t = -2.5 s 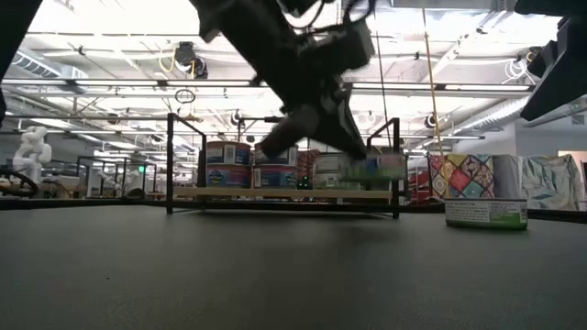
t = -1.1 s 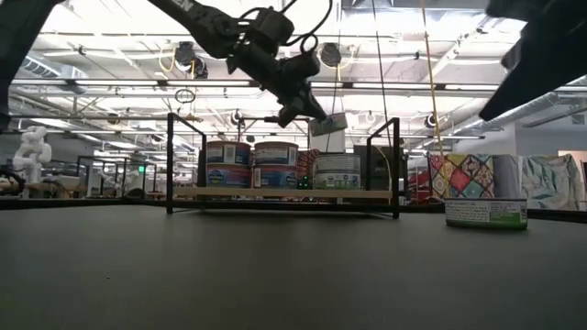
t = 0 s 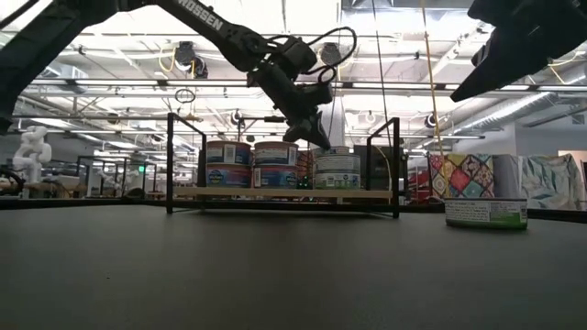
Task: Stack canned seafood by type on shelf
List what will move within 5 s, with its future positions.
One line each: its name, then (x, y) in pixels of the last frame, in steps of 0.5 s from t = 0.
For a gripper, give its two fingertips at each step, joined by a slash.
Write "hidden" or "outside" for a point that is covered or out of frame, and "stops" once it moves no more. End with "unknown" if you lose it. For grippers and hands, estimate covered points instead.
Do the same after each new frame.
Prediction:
left gripper: (327, 149)/(330, 147) (328, 149)/(331, 147) (329, 149)/(331, 145) (337, 127)/(339, 122) (357, 98)/(359, 94) (405, 102)/(408, 98) (489, 137)/(491, 132) (491, 167)/(491, 154) (477, 192)/(475, 170) (477, 198)/(475, 176) (470, 208)/(472, 186)
right gripper: (454, 102)/(450, 96) (453, 102)/(449, 96) (452, 102)/(449, 97) (453, 103)/(449, 98) (453, 104)/(449, 99) (455, 105)/(451, 100) (464, 110)/(460, 104) (466, 113)/(461, 108) (465, 115)/(461, 109) (461, 111)/(458, 105) (461, 111)/(458, 105)

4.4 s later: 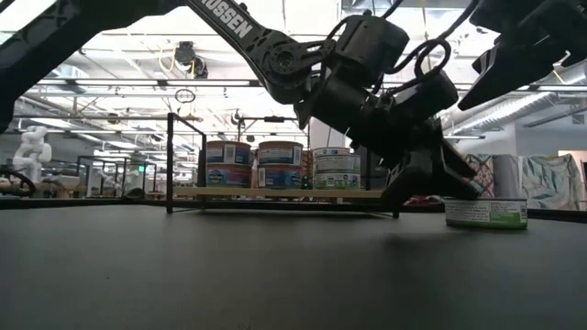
green-label tuna can: (486, 214) (486, 214) (486, 214) (489, 214) (461, 174) (411, 132) (369, 134) (340, 144) stops
left gripper: (478, 196)/(476, 174) (472, 206)/(472, 184) (465, 216)/(469, 194) (471, 213)/(472, 197) (458, 166)/(461, 157) (416, 122)/(420, 117) (376, 126)/(380, 122) (349, 137)/(353, 134) (348, 139)/(351, 135) (338, 123)/(340, 118) (305, 56)/(309, 50)
right gripper: (461, 111)/(458, 105) (461, 111)/(458, 105) (461, 111)/(458, 105) (461, 111)/(458, 105) (462, 112)/(458, 107) (464, 114)/(460, 109) (467, 118)/(464, 112) (470, 121)/(466, 115) (470, 120)/(465, 115) (463, 111)/(458, 106) (427, 66)/(425, 60)

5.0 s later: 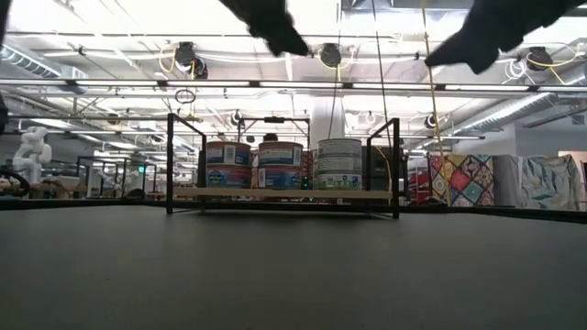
left gripper: (305, 56)/(309, 50) (236, 39)/(238, 34) (196, 54)/(194, 45) (181, 66)/(179, 60) (179, 75)/(177, 70) (179, 84)/(177, 80) (179, 94)/(177, 89) stops
right gripper: (427, 66)/(425, 60) (423, 27)/(420, 20) (443, 45)/(440, 39) (461, 93)/(458, 87) (463, 110)/(460, 104) (461, 109)/(459, 103) (460, 104)/(458, 99) stops

